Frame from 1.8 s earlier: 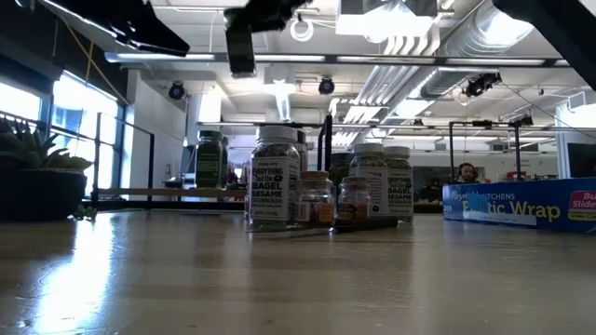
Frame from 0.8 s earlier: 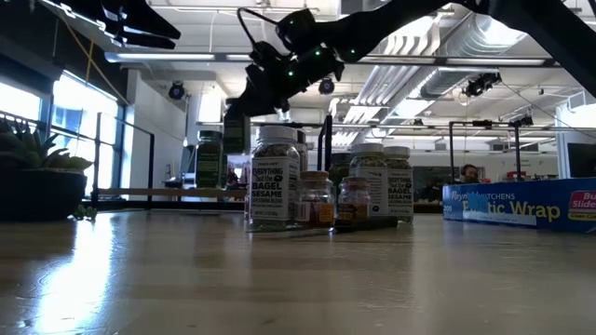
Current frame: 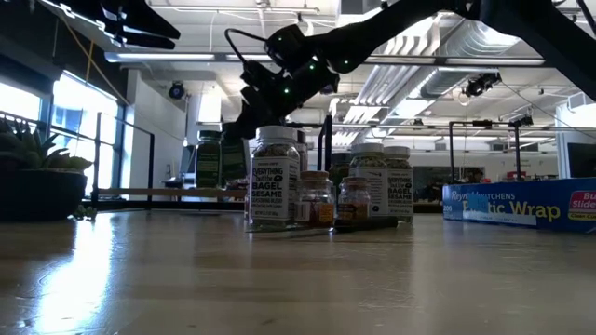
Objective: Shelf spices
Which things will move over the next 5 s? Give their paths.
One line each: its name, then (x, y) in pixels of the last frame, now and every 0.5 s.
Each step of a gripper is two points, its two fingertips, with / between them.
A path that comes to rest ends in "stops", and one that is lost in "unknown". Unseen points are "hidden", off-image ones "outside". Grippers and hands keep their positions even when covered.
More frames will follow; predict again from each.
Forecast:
green-label spice jar: (234, 151) (232, 156) (232, 160) (233, 160) (237, 161) (236, 162) (234, 161) (234, 161) (239, 163) stops
robot's right gripper: (226, 135)/(232, 137) (226, 141)/(233, 143) (227, 138)/(236, 139) (230, 137)/(238, 135) (235, 138)/(241, 133) (232, 124)/(240, 121) (225, 118)/(230, 120) (236, 141)/(238, 141) (236, 138)/(239, 138) (237, 136)/(239, 136) (236, 147)/(239, 147)

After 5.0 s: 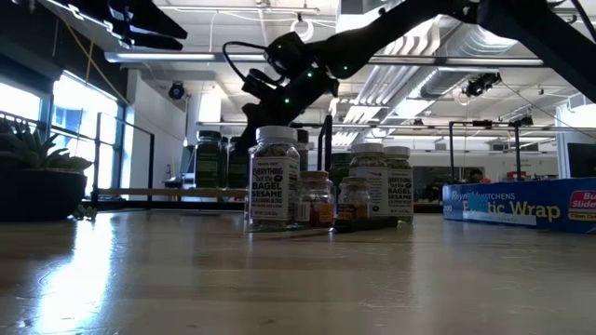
robot's left gripper: (185, 48)/(190, 39) (188, 61)/(195, 53) (188, 65)/(194, 57) (187, 66)/(193, 57) (187, 67)/(192, 59) (186, 71)/(192, 63) (182, 98)/(198, 90) (199, 124)/(216, 119) (210, 128)/(225, 120) (215, 126)/(228, 116) (219, 124)/(232, 114)
robot's right gripper: (236, 147)/(239, 147) (235, 140)/(238, 140) (272, 89)/(273, 91) (293, 135)/(295, 134) (298, 139)/(299, 138) (272, 83)/(274, 83) (249, 117)/(252, 116) (251, 123)/(254, 123) (235, 141)/(238, 141) (238, 142)/(241, 141) (238, 151)/(241, 151)

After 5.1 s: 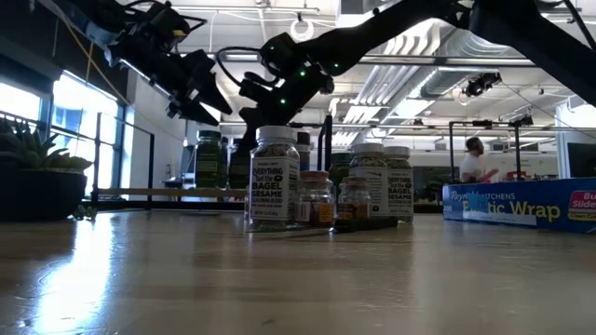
robot's left gripper: (219, 124)/(232, 114) (219, 124)/(232, 114) (219, 124)/(231, 115) (219, 124)/(231, 115) (214, 125)/(226, 116) (204, 94)/(215, 83) (204, 93)/(215, 81) (205, 93)/(215, 81) (204, 93)/(215, 82) (204, 93)/(215, 81) (199, 99)/(211, 89)
robot's right gripper: (237, 151)/(240, 150) (236, 150)/(239, 149) (234, 151)/(237, 150) (234, 148)/(237, 147) (234, 117)/(238, 117) (261, 139)/(264, 138) (252, 136)/(256, 136) (258, 143)/(261, 143) (251, 140)/(255, 139) (246, 143)/(250, 143) (245, 145)/(249, 145)

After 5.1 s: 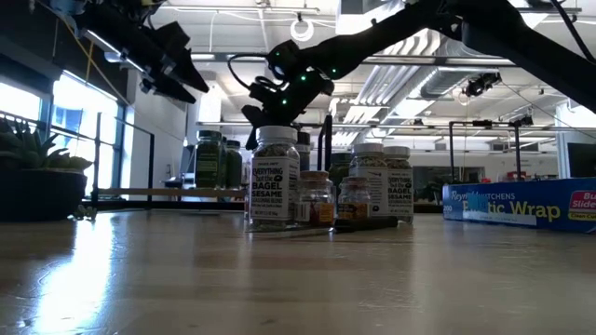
robot's left gripper: (197, 101)/(209, 92) (197, 102)/(209, 92) (204, 113)/(219, 107) (224, 128)/(230, 126) (235, 156)/(235, 156) (228, 161)/(228, 161) (221, 154)/(221, 154) (232, 158)/(232, 158) (221, 144)/(221, 144) (192, 140)/(192, 140) (200, 158)/(200, 158)
robot's right gripper: (246, 146)/(250, 146) (236, 147)/(240, 147) (239, 127)/(242, 127) (276, 94)/(277, 95) (285, 50)/(285, 50) (286, 44)/(286, 44) (286, 44)/(286, 44) (285, 49)/(285, 49) (269, 60)/(269, 60) (242, 102)/(242, 102) (244, 141)/(244, 141)

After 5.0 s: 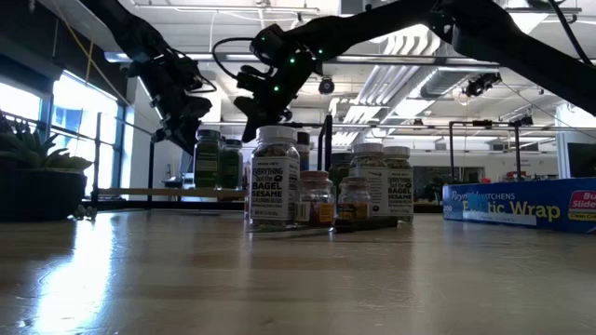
green-label spice jar: (231, 165) (229, 165) (226, 165) (223, 165) (222, 165) stops
robot's left gripper: (200, 158)/(200, 158) (211, 161)/(211, 161) (210, 162)/(210, 162) (207, 163)/(207, 163) (203, 165)/(204, 165) (172, 160)/(172, 160) (181, 131)/(181, 131) (184, 64)/(184, 64) (176, 54)/(176, 54) stops
robot's right gripper: (244, 141)/(244, 141) (242, 145)/(242, 145) (238, 150)/(238, 150) (234, 148)/(234, 148) (233, 157)/(233, 157) (249, 139)/(249, 139) (203, 112)/(203, 112) (190, 150)/(190, 150) (193, 153)/(193, 153) (211, 157)/(211, 157) (211, 158)/(211, 158)

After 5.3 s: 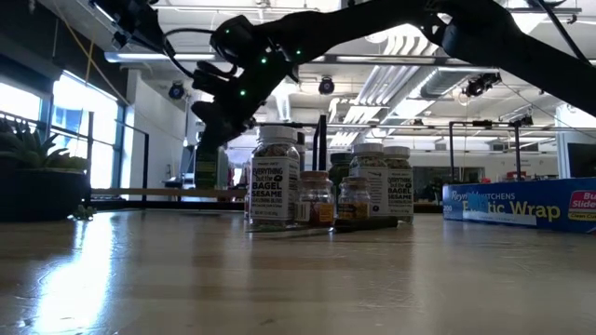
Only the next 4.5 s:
robot's left gripper: (175, 57)/(175, 57) (174, 59)/(174, 59) (174, 59)/(174, 59) (174, 59)/(174, 59) (174, 59)/(174, 59) (168, 65)/(168, 65) (176, 112)/(176, 112) (190, 150)/(191, 149) (194, 157)/(196, 157) (193, 130)/(194, 129)
robot's right gripper: (200, 153)/(200, 153) (199, 153)/(199, 153) (202, 145)/(202, 145) (215, 157)/(215, 157) (211, 152)/(211, 152) (208, 145)/(208, 145) (241, 73)/(241, 73) (275, 36)/(275, 36) (281, 38)/(281, 38) (284, 41)/(284, 41)

